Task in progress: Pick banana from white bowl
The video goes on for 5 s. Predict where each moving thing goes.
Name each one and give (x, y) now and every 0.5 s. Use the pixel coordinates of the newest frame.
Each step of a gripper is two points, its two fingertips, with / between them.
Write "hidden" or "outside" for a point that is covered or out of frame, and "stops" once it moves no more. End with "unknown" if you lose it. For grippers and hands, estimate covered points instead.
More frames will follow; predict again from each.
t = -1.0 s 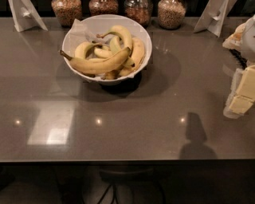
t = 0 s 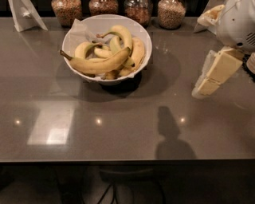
robot gripper: (197, 96)/(199, 21) (169, 86)/(171, 15) (140, 76)/(143, 9) (121, 69)/(123, 5) (119, 69)/(119, 5) (114, 68)/(99, 5) (111, 67)/(91, 19) (110, 69)/(94, 36) (111, 77)/(96, 44) (112, 78)/(101, 54) (113, 76)/(102, 56)

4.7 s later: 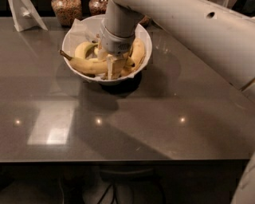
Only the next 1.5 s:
robot gripper: (113, 79)/(102, 57) (113, 75)/(103, 55) (113, 71)/(103, 54) (113, 69)/(104, 53)

